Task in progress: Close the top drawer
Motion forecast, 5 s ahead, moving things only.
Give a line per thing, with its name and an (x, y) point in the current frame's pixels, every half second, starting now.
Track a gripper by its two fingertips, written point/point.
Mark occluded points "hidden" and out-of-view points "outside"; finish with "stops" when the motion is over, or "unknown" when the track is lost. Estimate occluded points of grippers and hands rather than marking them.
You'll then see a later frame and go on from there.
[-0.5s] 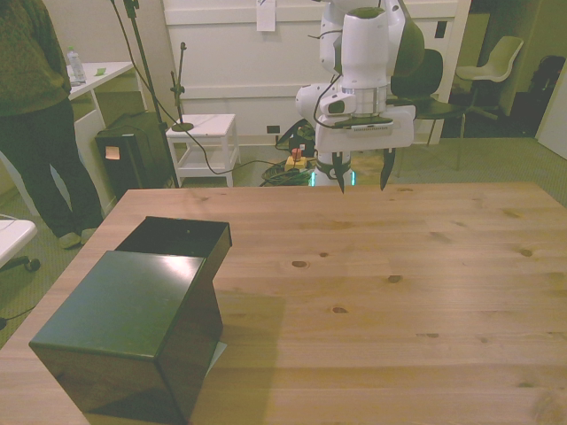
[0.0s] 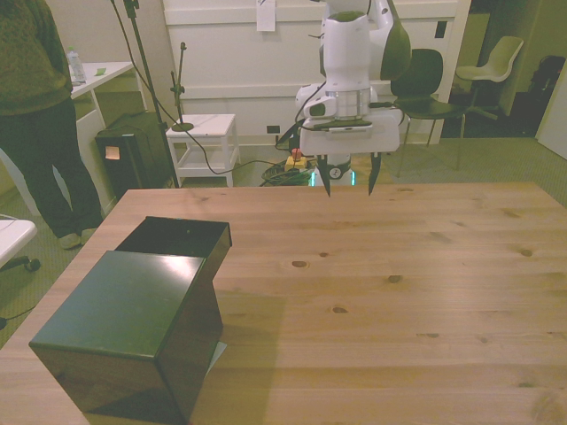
dark green drawer: (171, 255) (171, 255) (171, 255) (171, 255) (171, 255) (171, 255) (170, 256) (166, 261) (154, 276) (146, 289) (139, 302)
gripper: (331, 193)/(368, 191) (267, 194)/(300, 196) (218, 205)/(252, 210) (200, 215)/(234, 222) (206, 224)/(232, 230) (211, 230)/(222, 232) (214, 234)/(214, 234) (206, 235)/(206, 235) (189, 243)/(189, 243) (178, 254)/(178, 254) (173, 263)/(173, 263)

